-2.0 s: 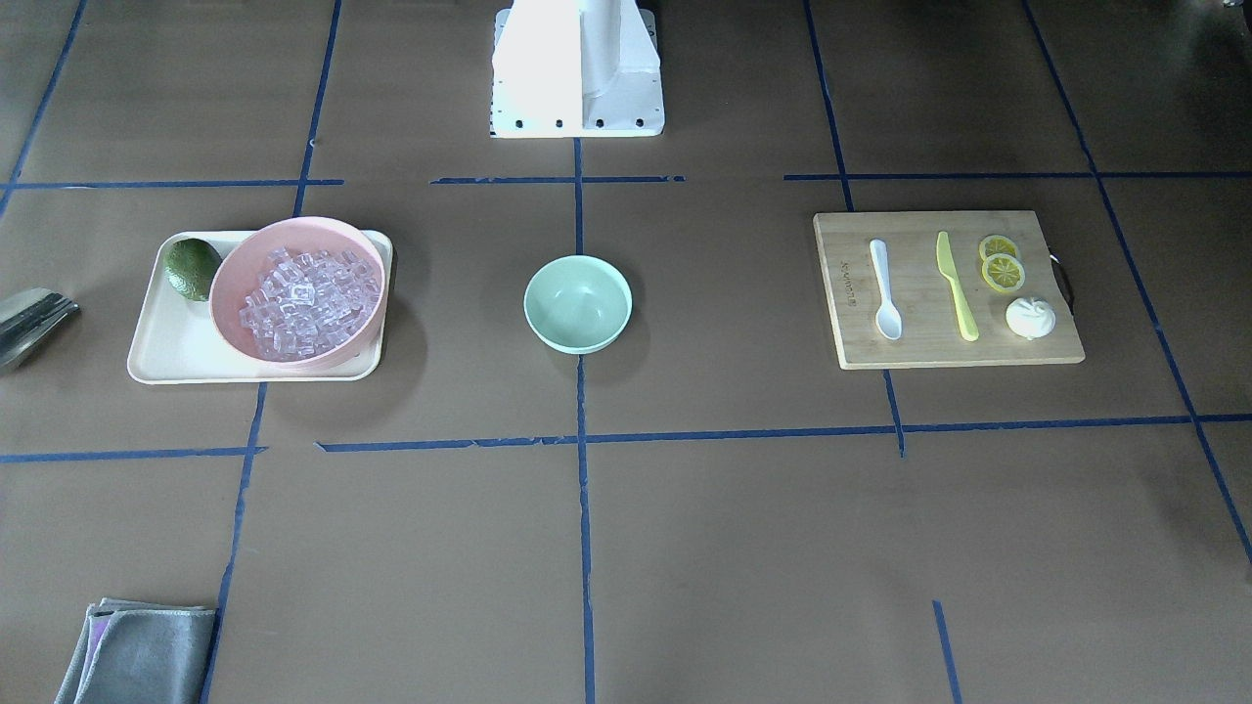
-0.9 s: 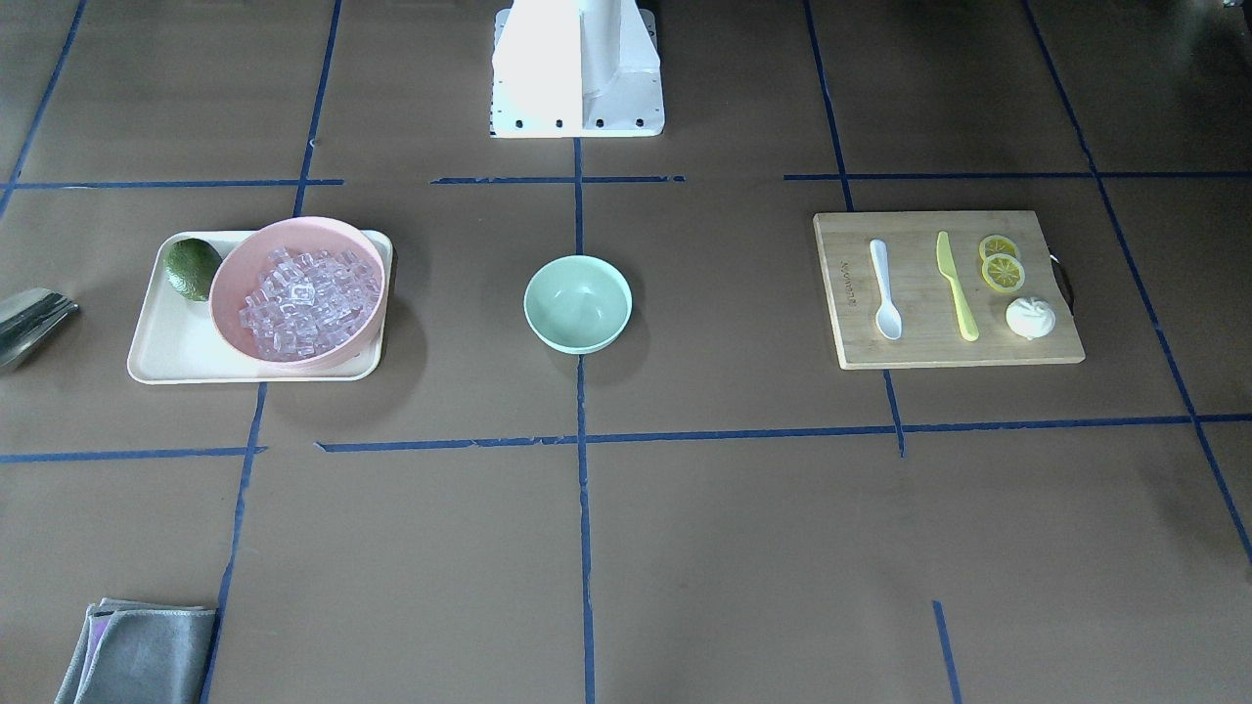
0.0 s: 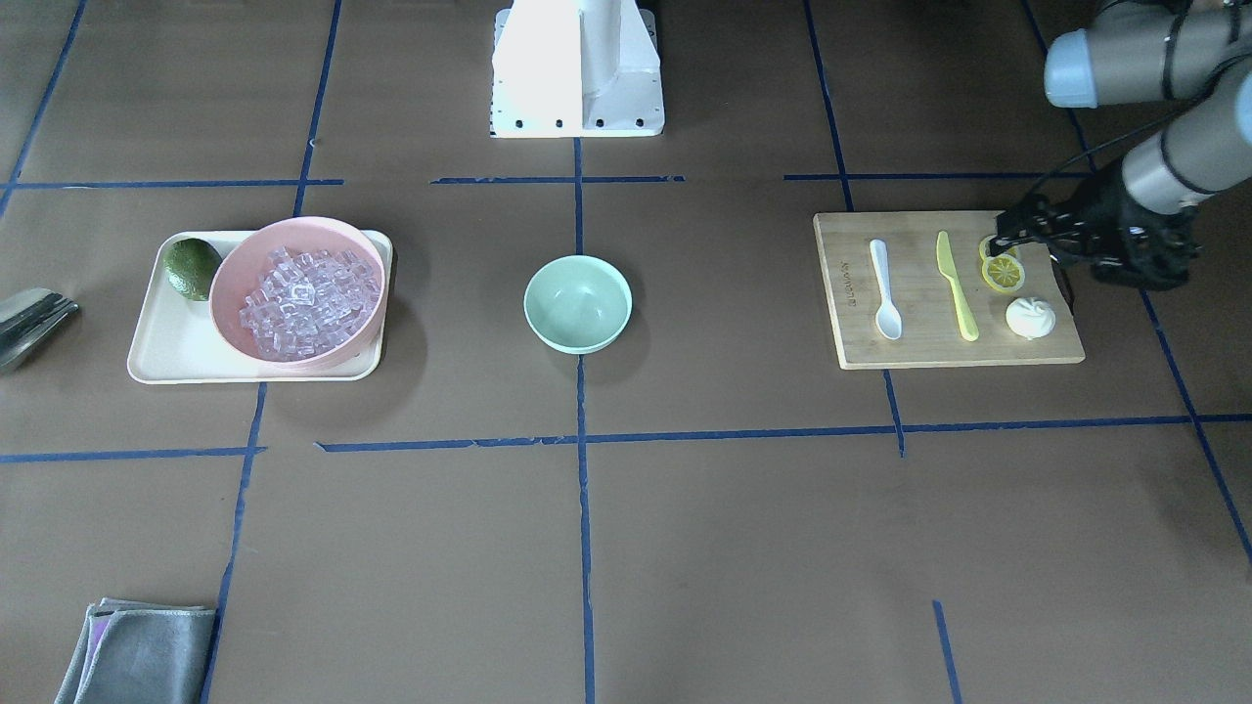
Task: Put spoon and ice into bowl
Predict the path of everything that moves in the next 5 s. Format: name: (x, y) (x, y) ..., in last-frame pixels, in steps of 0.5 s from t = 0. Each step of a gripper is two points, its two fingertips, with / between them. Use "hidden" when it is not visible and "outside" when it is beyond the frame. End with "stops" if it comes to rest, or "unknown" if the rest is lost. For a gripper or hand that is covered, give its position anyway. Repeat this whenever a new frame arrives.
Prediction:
white plastic spoon: (886, 293) (886, 293) (886, 293) (886, 293) (868, 291) (834, 287) (692, 267) (629, 268) (606, 280) (584, 293) (578, 294)
robot's left gripper: (1043, 264)/(979, 254) (923, 276)/(861, 265) (909, 285)/(849, 276) (907, 286)/(855, 278) (886, 286)/(874, 284) (841, 283)/(829, 282) (690, 252)/(678, 252) (591, 248)/(579, 249) (576, 248)/(562, 248) (604, 253)/(541, 256) (672, 251)/(604, 253)

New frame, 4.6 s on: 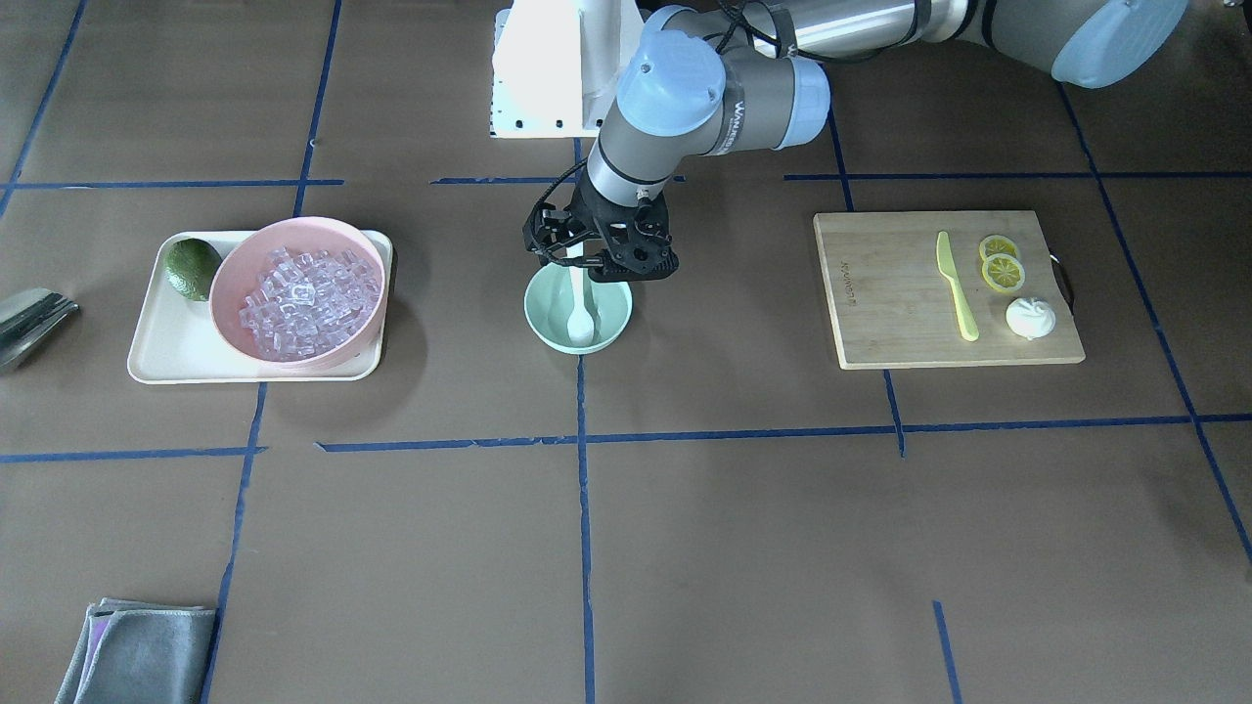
clear ice cube: (299, 295) (299, 295) (299, 295) (299, 295) (299, 295) (299, 295) (299, 294) (304, 292) (358, 280) (491, 271) (522, 292)
robot's left gripper: (612, 255)/(544, 258) (695, 250)/(629, 253) (817, 250)/(750, 246) (932, 240)/(864, 232) (948, 237)/(879, 229) (949, 237)/(880, 229) (948, 235)/(879, 226) (948, 234)/(879, 226) (953, 231)/(884, 222) (976, 223)/(906, 216) (976, 222)/(907, 215)
robot's right gripper: outside outside (182, 270)/(118, 267) (301, 265)/(234, 264) (335, 273)/(268, 270) (337, 283)/(275, 280) (323, 289)/(292, 288) (315, 291)/(294, 290) (365, 283)/(343, 282) (514, 269)/(493, 267) (572, 291)/(552, 289)

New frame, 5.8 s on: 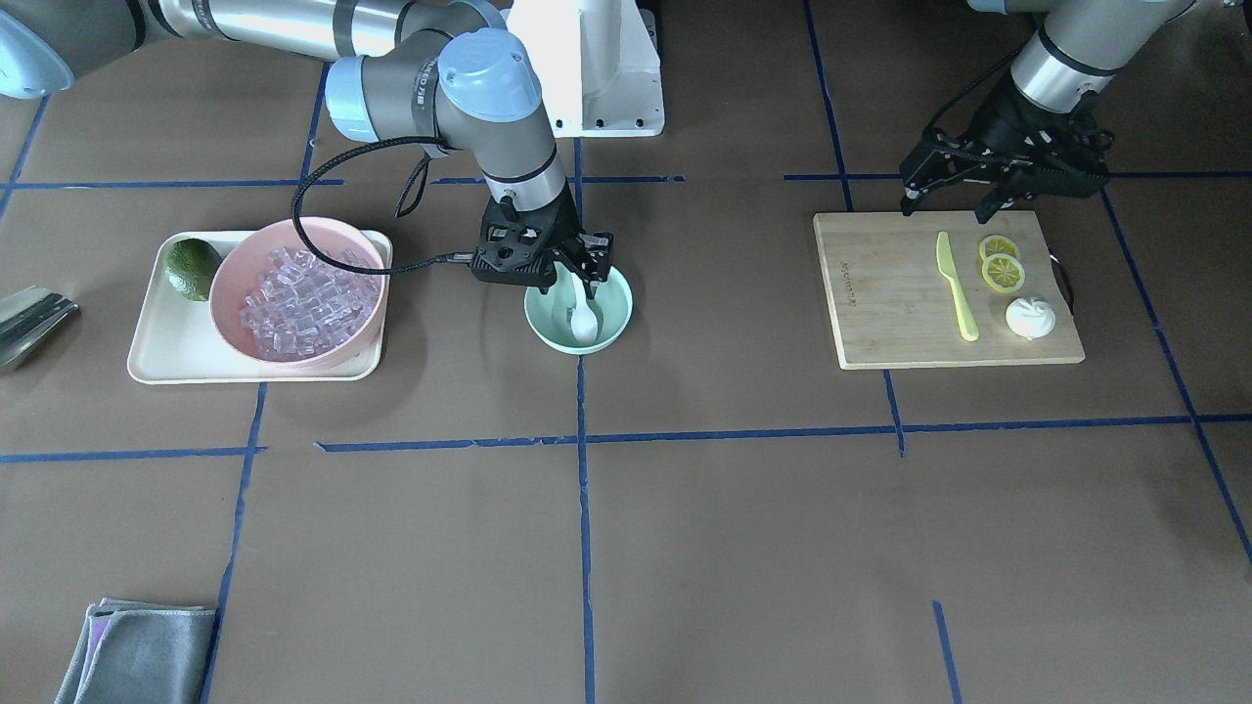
robot's left gripper: (980, 219)/(911, 212) (1030, 217)/(959, 209) (1163, 229)/(1088, 213) outside/(1212, 208) outside outside outside stops
robot's right gripper: (574, 300)/(516, 293) (366, 275)/(297, 270) (82, 241)/(0, 250) outside outside outside outside outside outside outside outside

